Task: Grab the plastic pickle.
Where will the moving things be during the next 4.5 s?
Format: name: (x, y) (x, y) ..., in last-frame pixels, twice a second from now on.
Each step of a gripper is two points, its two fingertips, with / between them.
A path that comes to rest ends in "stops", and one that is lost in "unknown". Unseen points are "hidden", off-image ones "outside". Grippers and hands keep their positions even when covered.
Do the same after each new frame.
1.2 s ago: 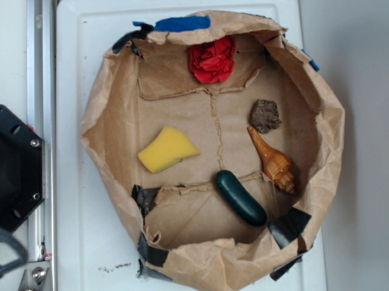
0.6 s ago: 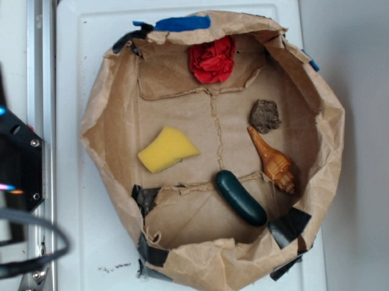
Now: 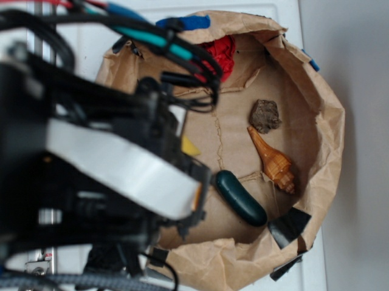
orange spiral seashell: (275, 163) (275, 163) (275, 163) (275, 163) (275, 163) (275, 163) (275, 163) (275, 163) (285, 168) (286, 169)
black robot gripper: (115, 221)/(161, 124) (115, 247)/(176, 150) (149, 236)/(210, 149) (179, 200)/(232, 130) (199, 177)/(246, 121) (203, 210)/(248, 158) (207, 224)/(253, 173) (212, 227)/(257, 178) (222, 214)/(263, 177) (214, 203)/(242, 177)

